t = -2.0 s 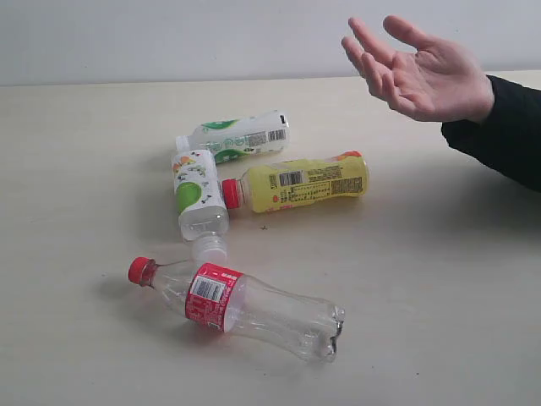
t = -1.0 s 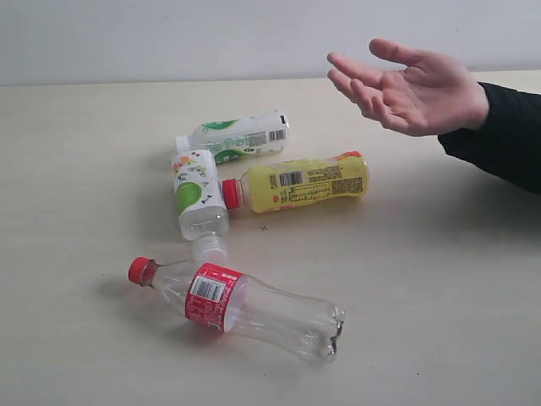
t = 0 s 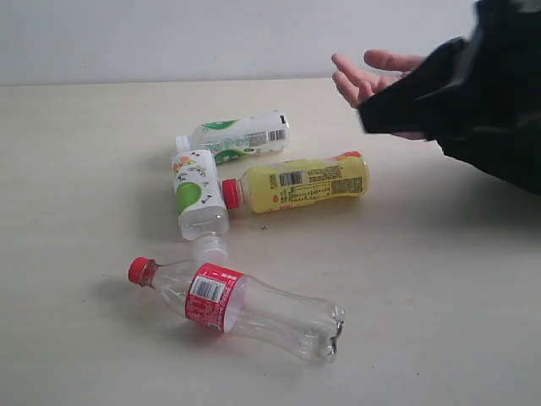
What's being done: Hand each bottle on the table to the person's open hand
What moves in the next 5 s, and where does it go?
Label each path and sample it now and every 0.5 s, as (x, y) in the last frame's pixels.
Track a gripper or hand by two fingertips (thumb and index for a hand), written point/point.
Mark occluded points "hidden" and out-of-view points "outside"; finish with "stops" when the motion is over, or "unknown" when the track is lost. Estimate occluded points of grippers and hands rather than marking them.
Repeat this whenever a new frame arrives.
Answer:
clear cola bottle with red label: (243, 308) (243, 308) (243, 308) (243, 308) (243, 308) (243, 306) (287, 261) (393, 146) (475, 114) (408, 169) (404, 164)
yellow bottle with red cap: (298, 183) (298, 183) (296, 177) (292, 167) (292, 168) (293, 172) hidden (293, 173) stops
person's hand: (367, 56)/(334, 57) (369, 52)/(336, 51) outside outside (361, 63)/(310, 85) (358, 69)/(311, 93) (359, 75)/(313, 99) (358, 85)/(321, 118) (357, 90)/(312, 124) (365, 114)/(316, 134) (372, 101)/(326, 126)
robot's right gripper: (354, 123)/(355, 123) (250, 264)/(251, 263) (241, 342)/(261, 276) (240, 338)/(258, 270) (241, 345)/(258, 279) (246, 341)/(258, 292) (246, 335)/(259, 285) (338, 187)/(385, 140) (428, 126)/(488, 106) (375, 182)/(423, 167) (370, 174)/(417, 159)

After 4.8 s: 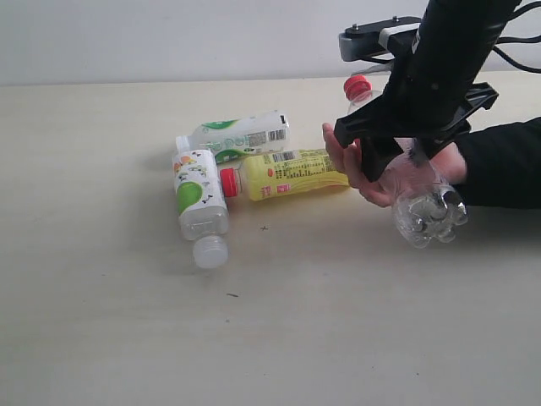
clear cola bottle with red label: (404, 164) (404, 164) (404, 158) (405, 152) (405, 146) hidden hidden hidden hidden hidden hidden
person's hand: (372, 101)/(325, 126) (372, 101)/(326, 125) (373, 91)/(329, 118) (374, 81)/(331, 110) (375, 70)/(334, 102) outside outside outside outside (372, 50)/(323, 85) (357, 71)/(307, 108)
robot's right gripper: (370, 174)/(417, 159) (370, 174)/(417, 159) (360, 170)/(419, 152) (361, 129)/(422, 111) (467, 13)/(468, 12) outside outside outside outside outside outside

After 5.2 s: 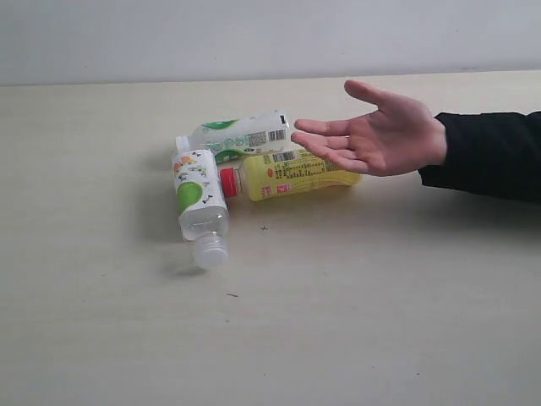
person's hand: (347, 85)/(297, 124) (349, 88)/(298, 120) (354, 82)/(301, 110) (357, 76)/(303, 104) (355, 77)/(304, 103) (355, 78)/(305, 101) (353, 79)/(307, 97) (353, 80)/(306, 99) (355, 84)/(305, 104) (358, 87)/(311, 107) (360, 89)/(317, 110)
robot's right gripper: outside outside outside outside (330, 156)/(358, 152) (155, 136)/(187, 138) (118, 144)/(184, 128) (158, 178)/(218, 156) (162, 191)/(218, 169) (160, 190)/(212, 166) (165, 181)/(216, 157)

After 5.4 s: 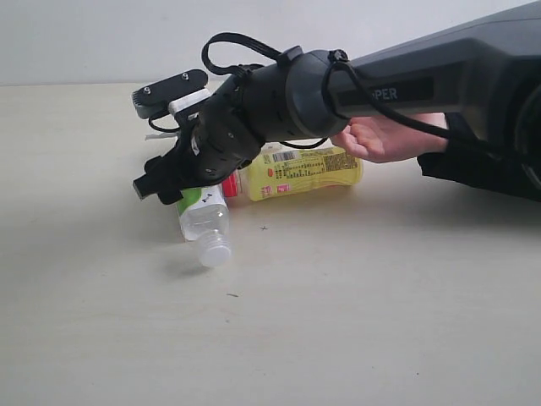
clear bottle with fruit label: (201, 203) (201, 202) (189, 199) (209, 189) (302, 178) (395, 167) (433, 172) (398, 189) (388, 190) stops
yellow bottle with red cap: (293, 173) (296, 175) (295, 171) (291, 164) stops
person's hand: (362, 91)/(321, 113) (362, 93)/(320, 116) (362, 95)/(320, 119) (359, 101)/(318, 129) (352, 116)/(313, 149) (345, 131)/(309, 169) (345, 141)/(307, 176) (355, 140)/(311, 168) (359, 137)/(315, 167) stops
robot's right gripper: (169, 189)/(219, 164) (173, 197)/(220, 172) (173, 196)/(215, 176) (126, 193)/(173, 165) (156, 146)/(216, 108) (359, 88)/(431, 55) (384, 165)/(443, 134) (355, 173)/(404, 149) (353, 179)/(401, 156) (351, 186)/(411, 158) (351, 177)/(414, 150)

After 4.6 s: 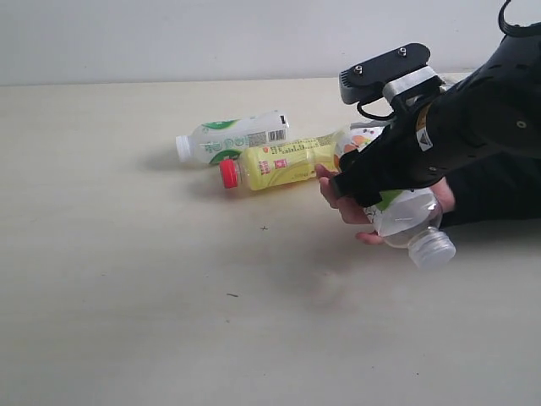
person's hand: (360, 137)/(317, 167) (360, 135)/(316, 167) (368, 129)/(320, 156) outside outside outside outside outside outside (350, 81)/(309, 106) (352, 78)/(311, 102)
robot's right gripper: (351, 187)/(412, 159) (350, 162)/(419, 134) (457, 110)/(498, 94) outside outside outside outside outside outside outside outside

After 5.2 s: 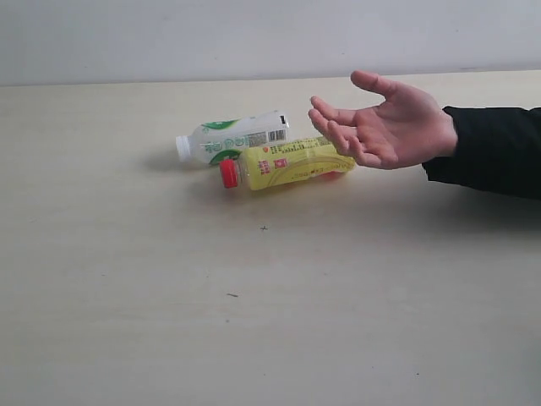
person's hand: (353, 76)/(313, 100) (353, 77)/(312, 99) (352, 79)/(313, 97) (351, 80)/(313, 97) (350, 82)/(313, 99) (350, 85)/(312, 102) (348, 89)/(307, 112) (347, 94)/(302, 122) (346, 99)/(300, 128) stops
robot's left gripper: outside outside outside outside outside outside outside (160, 144)/(160, 144) (242, 141)/(251, 182) (263, 144)/(271, 185) (269, 150)/(277, 191)

